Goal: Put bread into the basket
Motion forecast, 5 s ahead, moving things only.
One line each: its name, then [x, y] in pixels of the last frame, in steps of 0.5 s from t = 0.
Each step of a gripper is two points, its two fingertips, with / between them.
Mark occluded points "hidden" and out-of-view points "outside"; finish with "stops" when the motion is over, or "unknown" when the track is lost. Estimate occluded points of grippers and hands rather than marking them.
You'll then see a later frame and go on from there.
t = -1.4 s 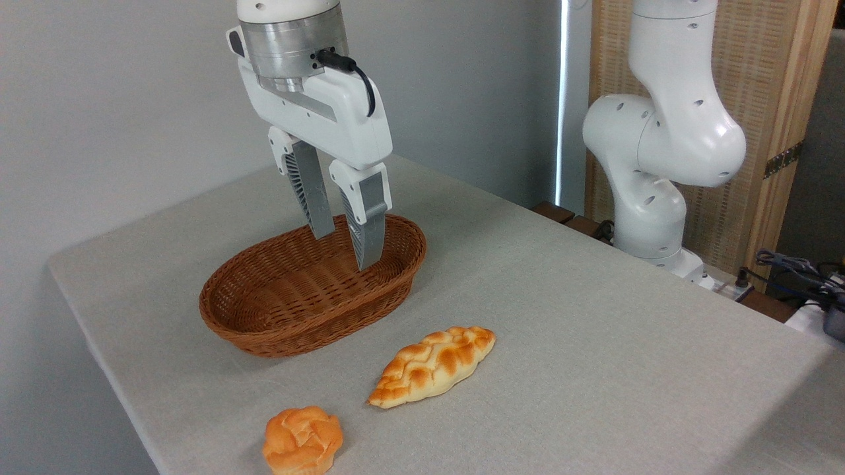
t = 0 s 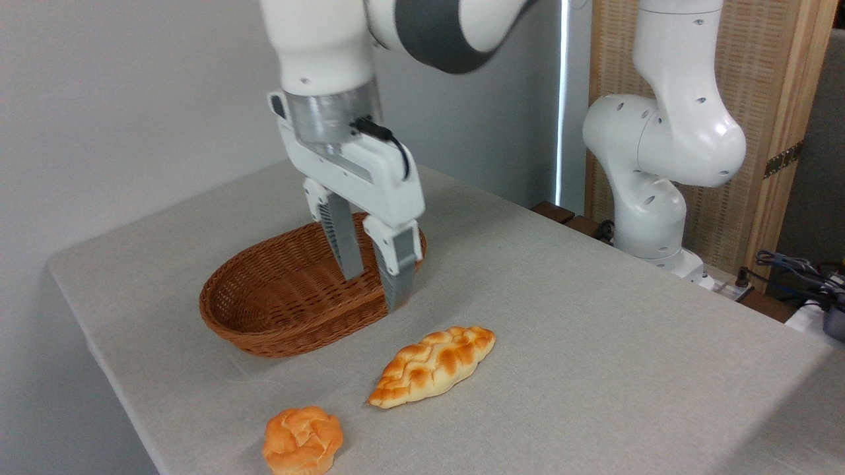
long braided bread loaf: [432, 365] [432, 365] [432, 365] [429, 364] [422, 362] [354, 252] [343, 268] [333, 284] [322, 300] [320, 304] [319, 306]
white gripper with gray fingers: [353, 277]/[392, 311] [408, 334]/[448, 363] [420, 351]/[461, 385] [426, 358]/[452, 380] [421, 354]/[442, 375] [355, 241]/[379, 264] [334, 245]/[360, 270] [314, 249]/[340, 276] [293, 253]/[321, 282] [300, 248]/[331, 278] [308, 232]/[342, 268]

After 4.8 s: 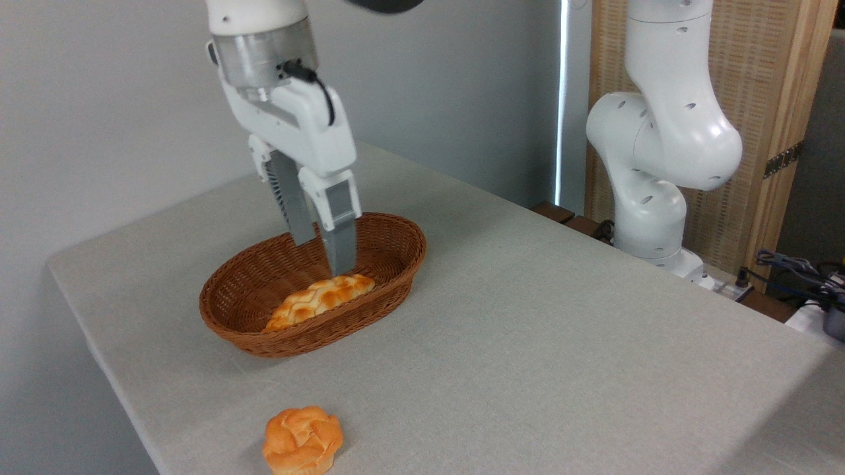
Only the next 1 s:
white gripper with gray fingers: [304, 244]/[337, 276] [305, 225]/[340, 261] [308, 228]/[345, 264]

